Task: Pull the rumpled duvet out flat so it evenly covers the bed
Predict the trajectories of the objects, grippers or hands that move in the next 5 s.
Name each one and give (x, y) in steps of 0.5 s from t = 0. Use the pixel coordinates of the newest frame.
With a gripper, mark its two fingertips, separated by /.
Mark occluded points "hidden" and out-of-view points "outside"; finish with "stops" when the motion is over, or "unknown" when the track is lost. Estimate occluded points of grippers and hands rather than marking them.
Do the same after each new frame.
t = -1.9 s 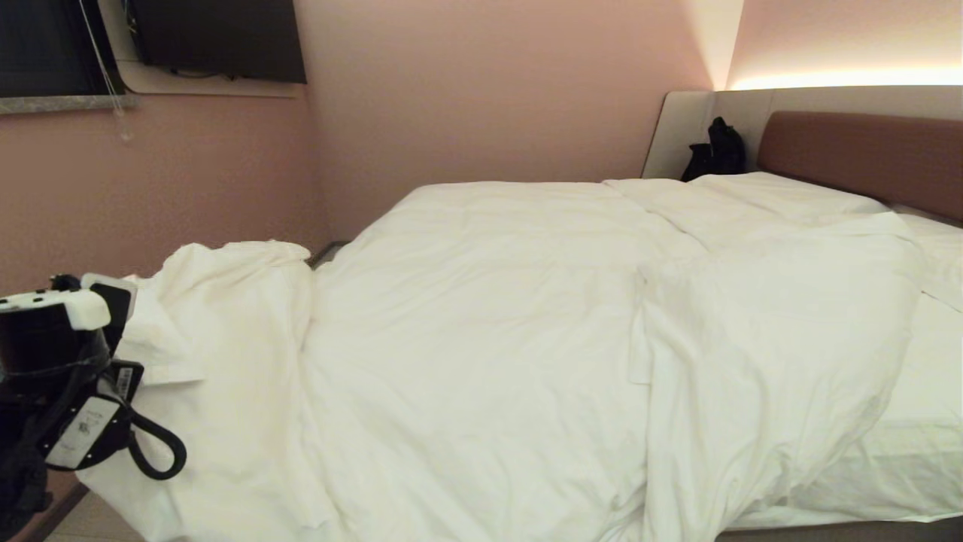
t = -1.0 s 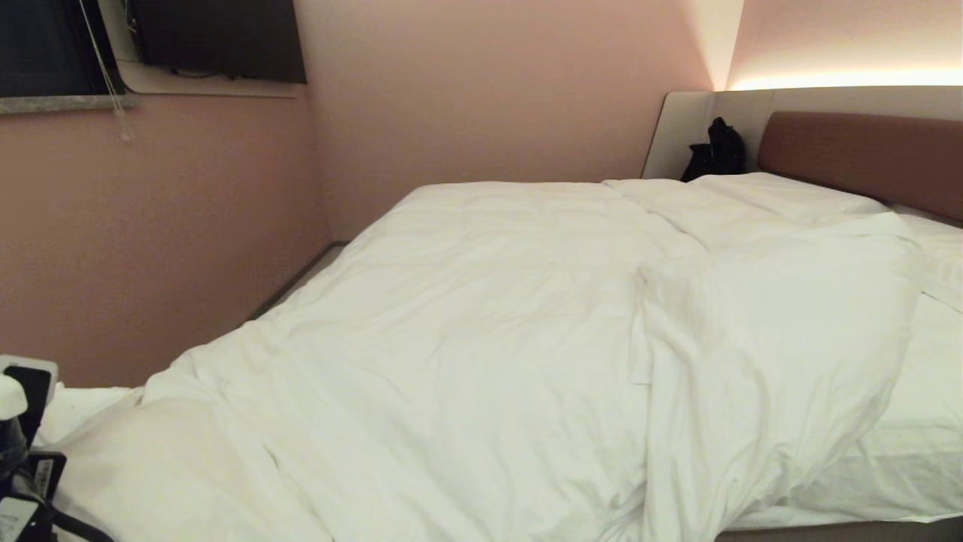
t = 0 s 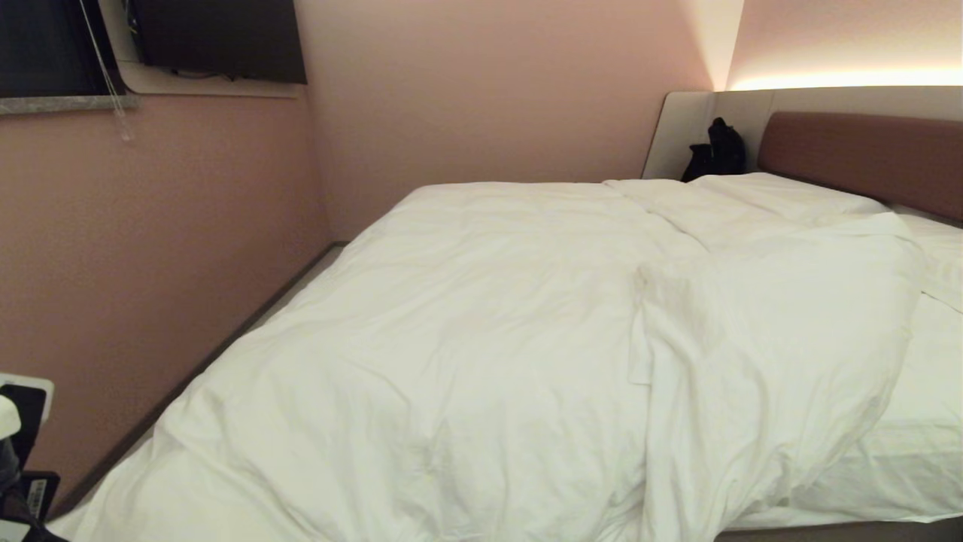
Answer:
robot's left gripper: outside/(7, 471) outside/(21, 464) outside/(55, 391) outside/(51, 258) outside/(40, 310) outside/(6, 387) outside outside outside outside outside

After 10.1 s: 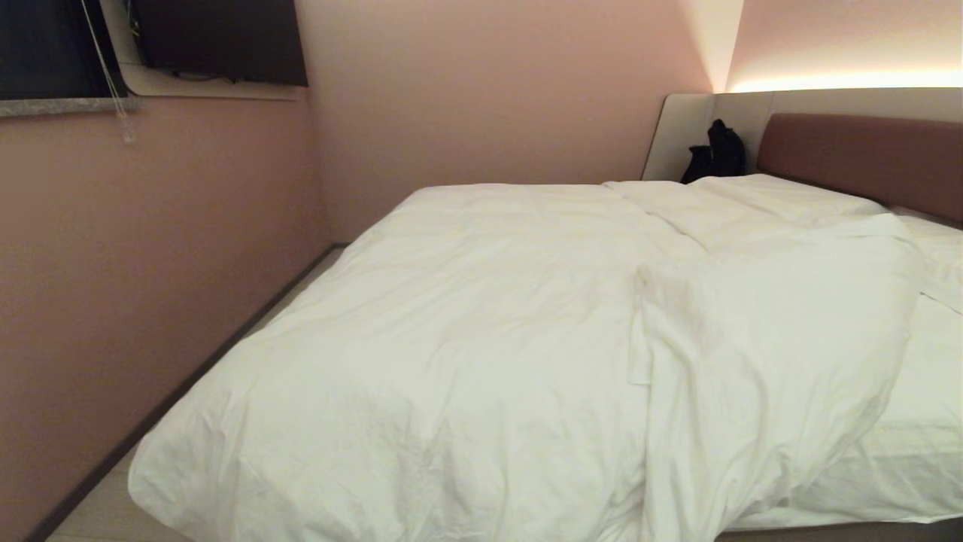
white duvet: (530, 361) (530, 361) (530, 361) (524, 361) (490, 360) (452, 359) (415, 358) (390, 357) stops

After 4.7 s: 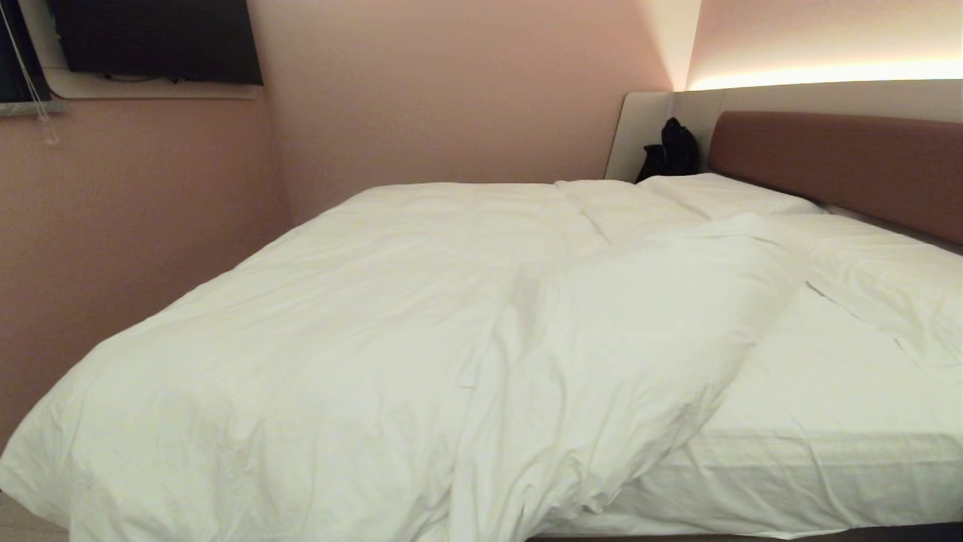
white duvet: (390, 357) (390, 357) (387, 357) (368, 357) (338, 357) stops

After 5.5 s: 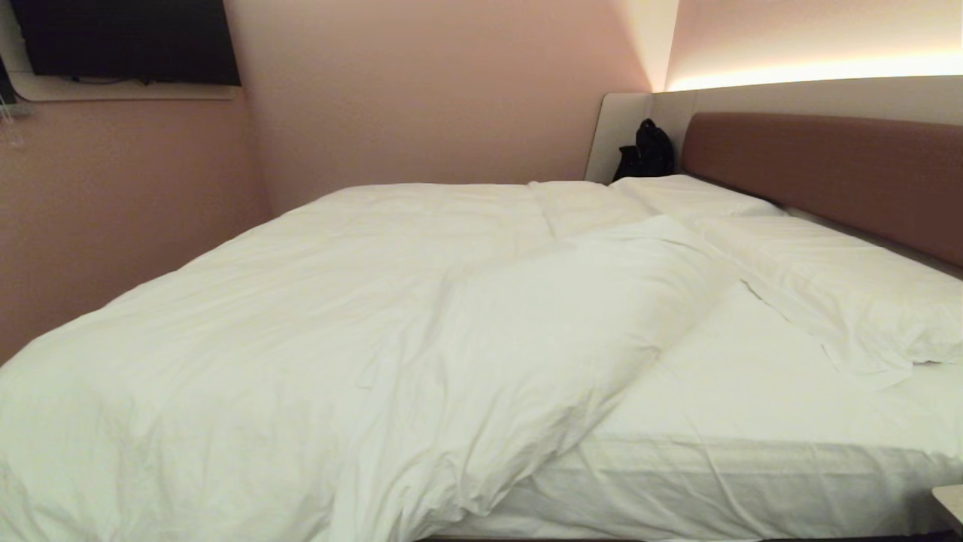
robot's right gripper: outside outside outside outside (743, 223)/(743, 223) (649, 246)/(650, 246) (619, 266)/(619, 267) (598, 274)/(616, 277) (585, 274)/(621, 269) (570, 303)/(607, 281) (557, 334)/(590, 308)

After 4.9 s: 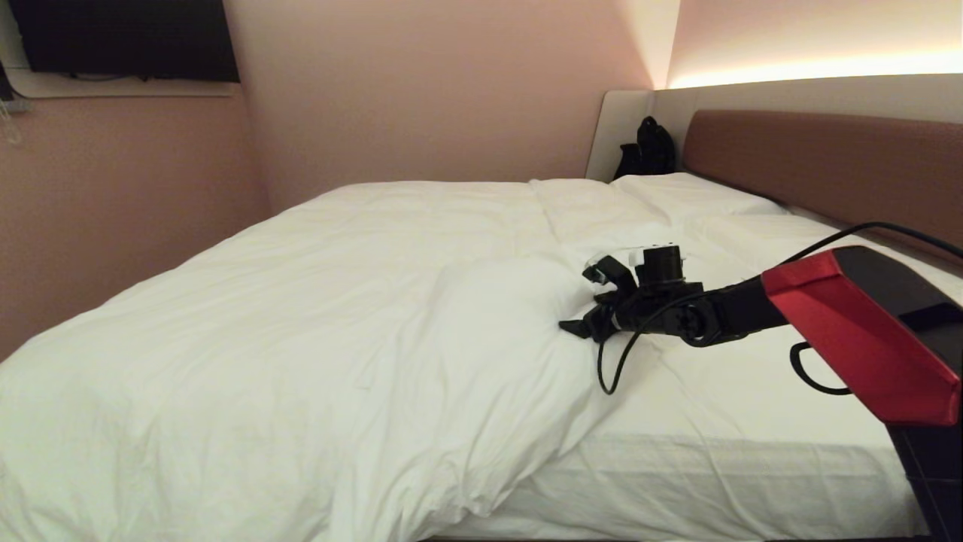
white duvet: (331, 357) (328, 357) (328, 357) (328, 357) (328, 357) (329, 357) (332, 356) (336, 356) (342, 356) (348, 357) (352, 358)
robot's right gripper: (559, 327)/(593, 301) (554, 350)/(587, 324) (555, 357)/(585, 333) (563, 353)/(578, 342) (564, 352)/(578, 342) (565, 347)/(578, 338) (579, 333)/(584, 330) (600, 326)/(602, 325) (628, 337)/(630, 335) (661, 352)/(663, 351) (673, 360)/(676, 359)

